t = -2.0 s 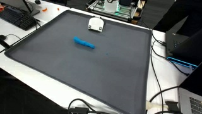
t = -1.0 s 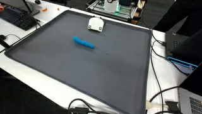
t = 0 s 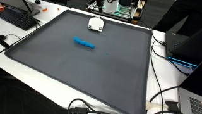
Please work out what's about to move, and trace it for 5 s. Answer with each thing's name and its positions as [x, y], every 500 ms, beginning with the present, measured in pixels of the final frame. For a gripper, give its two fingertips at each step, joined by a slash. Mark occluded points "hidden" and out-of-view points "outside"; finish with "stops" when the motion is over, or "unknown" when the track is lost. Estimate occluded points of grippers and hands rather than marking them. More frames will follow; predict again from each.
white dough scraper: [96, 24] [96, 24] [96, 24] [96, 24] [96, 24] [96, 24] [96, 24] [95, 24] [95, 20] [97, 13] [95, 14]
gripper: [101, 7]/[101, 12] [101, 13]/[99, 19] [99, 17]/[98, 23] [98, 19]/[95, 25] [97, 19]/[94, 25] [98, 20]/[95, 25] [98, 23]/[96, 25] [96, 24]/[96, 24] [96, 21]/[96, 21] [98, 12]/[98, 12] [97, 11]/[98, 12]

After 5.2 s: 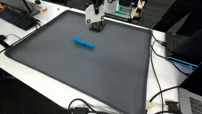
white dough scraper: [95, 14] [92, 23] [88, 31] [88, 33] [89, 35] [89, 39] [89, 42] [88, 44] [87, 46] [87, 46] [88, 45]
gripper: [96, 14]/[96, 14] [93, 21]/[93, 22] [89, 28]/[90, 28] [89, 30]/[89, 30] [89, 31]/[90, 32] [90, 36]/[90, 36] [89, 39]/[90, 39] [89, 41]/[89, 41] [88, 43]/[89, 43] [88, 43]/[89, 43] [89, 42]/[90, 42]

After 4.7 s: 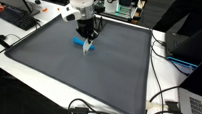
white dough scraper: [88, 46] [89, 44] [91, 44] [92, 43] [94, 42] [90, 40] [87, 39] [86, 39] [86, 40] stops
gripper: [89, 43]/[89, 43] [90, 41]/[90, 41] [91, 41]/[92, 41] [93, 40]/[94, 40] [95, 40]/[95, 40] [90, 37]/[91, 37] [88, 36]/[88, 36] [87, 36]/[87, 36] [86, 37]/[87, 37] stops

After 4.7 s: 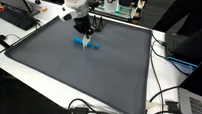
white dough scraper: [86, 41] [88, 41] [89, 40] [89, 40] [86, 37] [82, 35] [81, 37] [82, 39] stops
gripper: [87, 38]/[88, 38] [88, 38]/[88, 38] [90, 37]/[91, 37] [90, 37]/[91, 37] [87, 33]/[88, 33] [82, 32]/[83, 32] [82, 34]/[83, 34] [82, 35]/[83, 35] [83, 36]/[83, 36] stops

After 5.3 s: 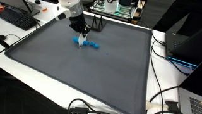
white dough scraper: [83, 40] [85, 38] [85, 38] [80, 36] [77, 34] [75, 35] [76, 37] [76, 38] [77, 39] [77, 39] [79, 38]
gripper: [84, 37]/[84, 37] [86, 35]/[86, 36] [85, 35]/[86, 35] [81, 33]/[82, 33] [77, 32]/[78, 32] [76, 32]/[77, 33] [77, 34]/[77, 34] [77, 36]/[78, 36] [77, 37]/[78, 37] [78, 36]/[79, 37] [80, 36]/[81, 36]

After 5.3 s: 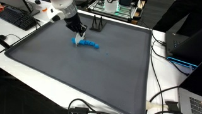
white dough scraper: [80, 38] [80, 34] [80, 31] [82, 27] [85, 22] [88, 17] [92, 19] [94, 21] [95, 22] stops
gripper: [81, 36]/[81, 36] [82, 34]/[83, 34] [82, 30]/[82, 30] [79, 23]/[79, 23] [84, 17]/[85, 17] [90, 16]/[90, 16] [93, 19]/[93, 19] [95, 21]/[95, 21] [96, 21]/[96, 21] [95, 22]/[95, 22] [95, 23]/[95, 23]

